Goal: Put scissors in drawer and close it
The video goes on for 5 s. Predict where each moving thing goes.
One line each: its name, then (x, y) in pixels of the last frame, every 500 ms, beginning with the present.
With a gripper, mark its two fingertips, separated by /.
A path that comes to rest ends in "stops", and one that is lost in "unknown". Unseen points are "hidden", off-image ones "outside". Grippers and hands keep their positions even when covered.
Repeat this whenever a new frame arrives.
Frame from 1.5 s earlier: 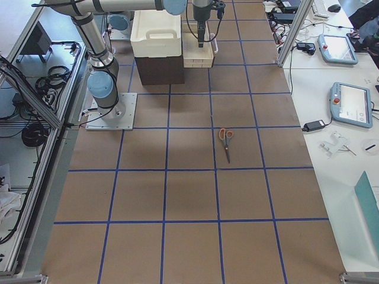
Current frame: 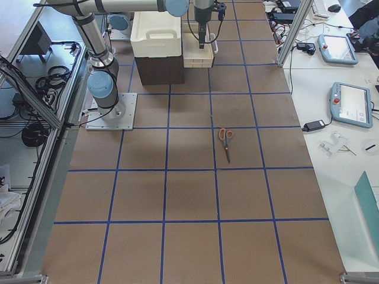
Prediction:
robot's right gripper: (202, 37)/(202, 48) (203, 37)/(202, 49) (203, 37)/(203, 49) (203, 37)/(203, 49) (203, 38)/(203, 49) (203, 38)/(203, 49) (203, 39)/(203, 50) (206, 44)/(206, 56) (207, 47)/(212, 59) (209, 64)/(221, 75) (214, 87)/(230, 94)

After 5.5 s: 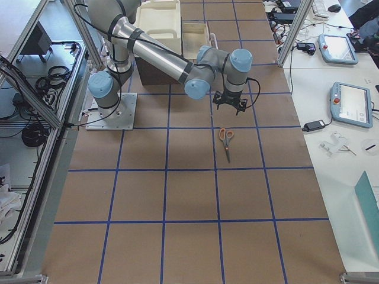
orange-handled scissors: (226, 143) (226, 143) (226, 143) (226, 143) (226, 143) (226, 143) (226, 143) (226, 143) (228, 143) (230, 139) (233, 123)
robot's right gripper: (218, 108)/(236, 113) (220, 117)/(237, 122) (221, 132)/(238, 133) (221, 140)/(238, 140) (220, 142)/(235, 141) (219, 143)/(234, 141) (219, 143)/(234, 141) (219, 144)/(232, 142) (223, 145)/(229, 144) (226, 142)/(232, 141) (231, 130)/(236, 129)

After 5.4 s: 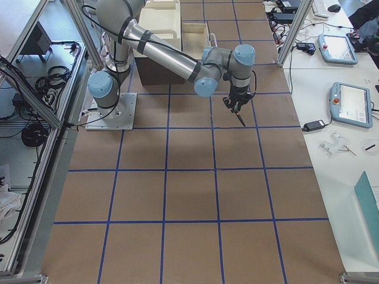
orange-handled scissors: (235, 111) (229, 76) (217, 60) (205, 46) (197, 39) (196, 42) (195, 44) stops
robot's left gripper: outside outside outside outside outside outside outside outside outside outside/(220, 4) (225, 15)/(228, 23)
robot's right gripper: (233, 112)/(238, 111) (226, 77)/(232, 76) (213, 51)/(218, 50) (199, 39)/(204, 39) (193, 39)/(198, 39) (192, 42)/(197, 42) (190, 39)/(201, 39) (203, 32)/(216, 34) (211, 34)/(220, 42) (214, 38)/(220, 48) (215, 41)/(219, 53)

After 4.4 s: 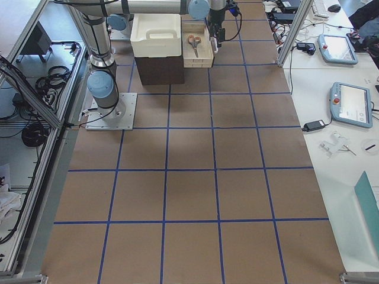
robot's left gripper: outside/(217, 0) (224, 11)/(227, 19) (223, 23)/(227, 31) (220, 27)/(224, 36) (220, 30)/(223, 39) (219, 33)/(222, 42) (217, 36)/(221, 46) (216, 37)/(219, 46) (214, 36)/(217, 46) (213, 34)/(215, 44) (210, 34)/(213, 44)
robot's right gripper: (212, 37)/(219, 47) (216, 42)/(220, 53) (212, 39)/(213, 51) (207, 34)/(209, 45) (206, 34)/(209, 46) stops

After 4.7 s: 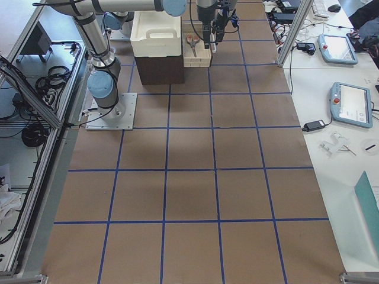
orange-handled scissors: (193, 44) (191, 44) (188, 44) (185, 44) (184, 44) hidden hidden hidden hidden hidden hidden
wooden drawer with white handle: (196, 45) (193, 45) (190, 44) (187, 44) (182, 44) (178, 44) (174, 44) (172, 44) (171, 44) stops
robot's left gripper: (212, 34)/(215, 44) (209, 34)/(212, 44) (207, 33)/(209, 43) (204, 33)/(206, 42) (200, 31)/(202, 41) (197, 32)/(199, 42) (193, 32)/(194, 42) (191, 32)/(192, 42) stops

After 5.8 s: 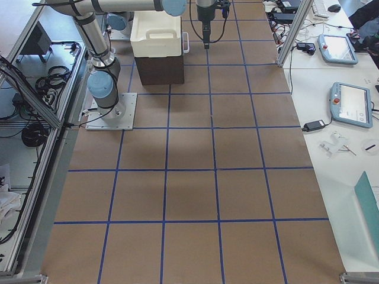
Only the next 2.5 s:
robot's left gripper: outside/(207, 7) outside outside stops

